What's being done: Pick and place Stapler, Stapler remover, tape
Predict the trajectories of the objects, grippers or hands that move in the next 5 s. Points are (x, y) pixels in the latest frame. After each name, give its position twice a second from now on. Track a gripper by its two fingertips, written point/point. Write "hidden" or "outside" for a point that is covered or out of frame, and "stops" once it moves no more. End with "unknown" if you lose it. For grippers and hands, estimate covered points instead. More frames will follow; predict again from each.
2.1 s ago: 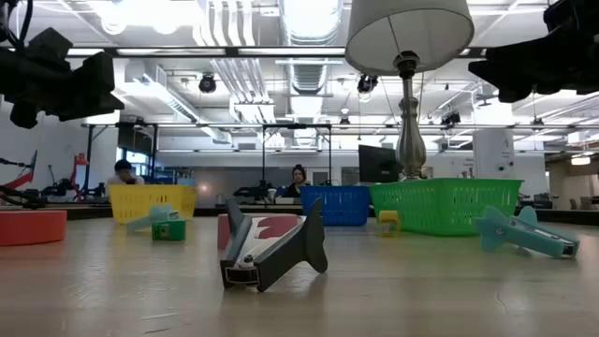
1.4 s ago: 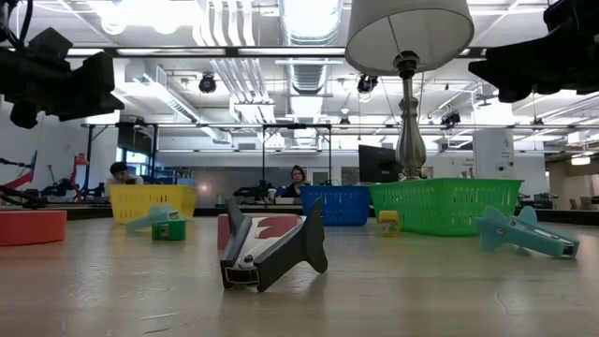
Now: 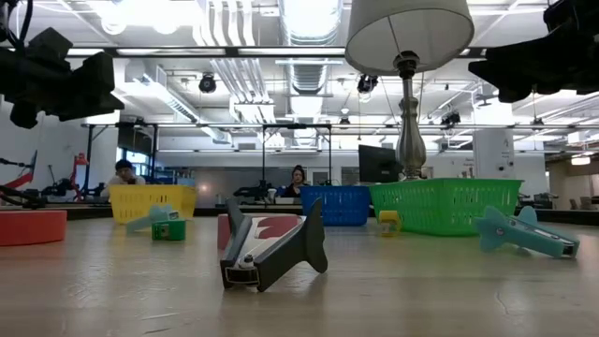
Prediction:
robot's left gripper: (112, 107)/(121, 105) (112, 107)/(121, 105) (112, 107)/(121, 105) (112, 108)/(121, 104) (111, 107)/(121, 106) (142, 86)/(147, 82) (164, 85)/(165, 78) (212, 91)/(217, 80) (212, 145)/(227, 131) (175, 202)/(202, 195) (160, 227)/(188, 227)
robot's right gripper: (485, 56)/(469, 68) (485, 57)/(469, 68) (485, 56)/(469, 68) (483, 43)/(468, 64) (483, 44)/(468, 60) (482, 37)/(468, 55) (481, 14)/(472, 32) (467, 35)/(459, 56) (459, 55)/(451, 73) (459, 57)/(452, 65) (461, 39)/(456, 44)

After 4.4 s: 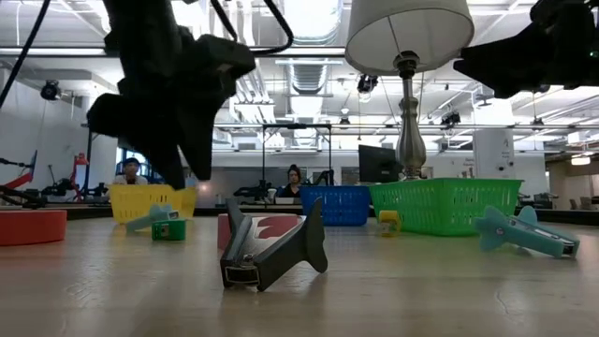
small green tape dispenser: (168, 229) (168, 229) (189, 194) (198, 156) (165, 164) hidden hidden hidden hidden hidden hidden
robot's left gripper: (181, 190)/(206, 182) (158, 222)/(186, 221) (166, 235)/(177, 237) (192, 150)/(196, 151) (154, 164)/(156, 168) (159, 190)/(160, 196) (169, 175)/(172, 184) (228, 135)/(232, 136) (266, 165)/(269, 164) (257, 199)/(262, 198) (259, 234)/(267, 239)
robot's right gripper: (459, 56)/(452, 66) (461, 42)/(455, 47) (461, 38)/(456, 43) (462, 37)/(456, 44) (461, 37)/(455, 49) (456, 48)/(449, 63) (459, 37)/(449, 56) (440, 54)/(431, 73) (397, 106)/(391, 113) (376, 127)/(369, 127) (369, 130)/(361, 126)

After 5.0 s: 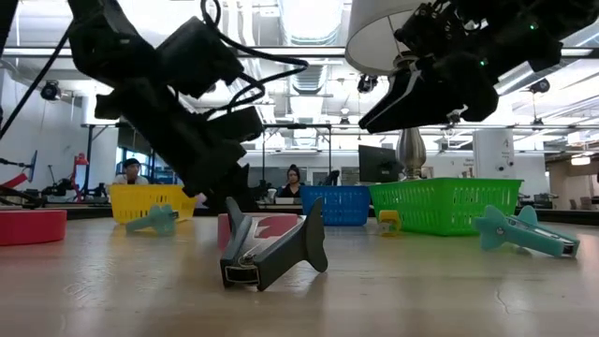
small yellow tape dispenser: (389, 223) (389, 223) (389, 223) (389, 223) (389, 223) (389, 223) (389, 223) (389, 223) (389, 223) (389, 223) (356, 154)
robot's left gripper: (259, 234)/(267, 239) (270, 232)/(272, 233) (237, 157)/(241, 157) (153, 173)/(158, 175) (161, 190)/(171, 192) (184, 167)/(196, 168) (232, 129)/(240, 122) (230, 132)/(237, 126) (230, 133)/(237, 126) (229, 133)/(236, 127) (228, 136)/(231, 127)
robot's right gripper: (369, 130)/(361, 126) (370, 129)/(362, 125) (370, 129)/(362, 126) (370, 129)/(363, 126) (371, 130)/(362, 125) (365, 130)/(357, 125) (362, 145)/(348, 141) (394, 156)/(374, 158) (410, 220)/(382, 215) (405, 239)/(390, 236) (365, 162)/(356, 163)

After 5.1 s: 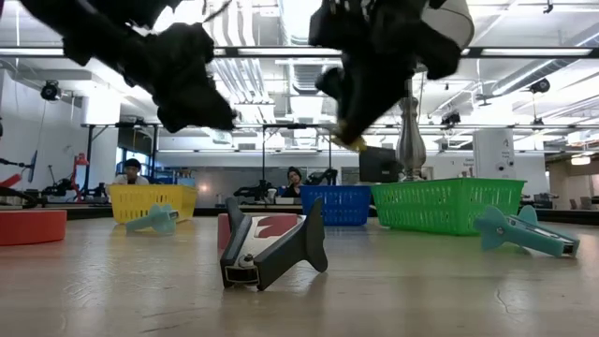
small yellow tape dispenser: (347, 137) (285, 112) (284, 116) (281, 115) (272, 105) (251, 95) (250, 95) hidden hidden hidden hidden
robot's left gripper: (235, 126)/(237, 116) (255, 102)/(255, 87) (284, 119)/(287, 108) (275, 108)/(276, 98) (265, 127)/(265, 120) (272, 113)/(272, 106) (269, 115)/(268, 109) (265, 116)/(263, 108) (271, 182)/(269, 186) (275, 227)/(274, 236) (273, 182)/(275, 183)
robot's right gripper: (345, 143)/(338, 143) (280, 116)/(276, 117) (280, 119)/(276, 120) (275, 114)/(272, 115) (266, 104)/(264, 106) (246, 96)/(246, 98) (244, 93)/(244, 96) (244, 92)/(244, 94) (294, 81)/(291, 83) (353, 99)/(349, 102) (373, 98)/(369, 102)

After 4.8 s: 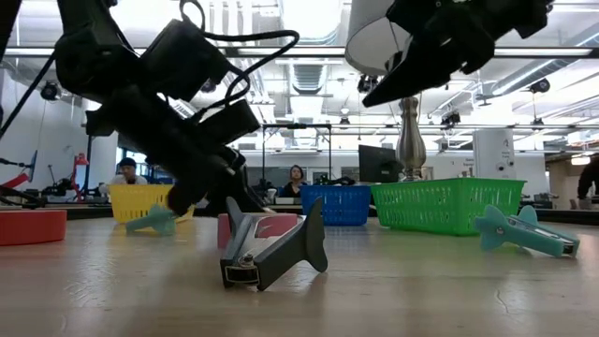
teal staple remover: (153, 220) (153, 220) (153, 220) (153, 220) (153, 220) (153, 220) (153, 220) (207, 183) (261, 147) (293, 124) hidden
robot's left gripper: (274, 224)/(275, 227) (214, 143)/(218, 145) (154, 183)/(159, 186) (155, 196)/(162, 203) (200, 153)/(206, 155) (174, 180)/(169, 180) (158, 210)/(152, 212) (172, 221)/(166, 225) (236, 167)/(236, 168) (337, 142)/(338, 143) (342, 212)/(344, 213)
robot's right gripper: (370, 101)/(365, 104) (374, 101)/(370, 104) (373, 100)/(370, 103) (373, 101)/(370, 103) (371, 102)/(369, 106) (381, 119)/(378, 123) (380, 119)/(378, 123) (376, 113)/(373, 116) (370, 104)/(367, 107) (400, 110)/(395, 113) (428, 105)/(423, 108)

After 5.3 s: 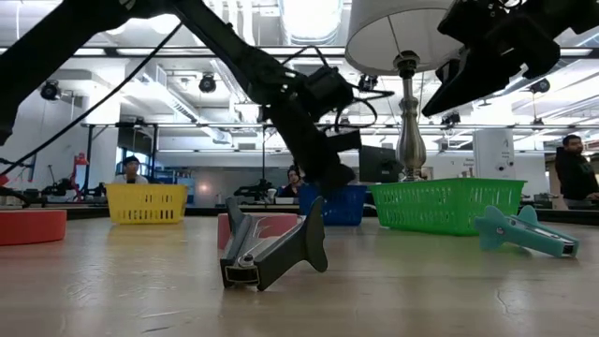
black staple remover: (272, 247) (272, 247) (272, 247) (272, 247) (272, 247) (272, 247) (262, 244) (270, 247) (273, 247) (264, 248) (249, 249)
robot's left gripper: (339, 203)/(343, 207) (337, 160)/(340, 162) (288, 149)/(281, 145) (260, 154)/(252, 138) (238, 147)/(235, 123) (219, 143)/(228, 117) (227, 210)/(238, 201) (252, 204)/(277, 189) (249, 173)/(286, 146) (240, 243)/(281, 229) (254, 249)/(274, 245)
robot's right gripper: (429, 112)/(424, 114) (427, 116)/(422, 119) (452, 164)/(448, 169) (446, 169)/(443, 176) (388, 96)/(382, 100) (352, 53)/(348, 56) (363, 77)/(360, 80) (399, 83)/(392, 86) (405, 86)/(398, 89) (407, 90)/(401, 93) (408, 90)/(401, 93)

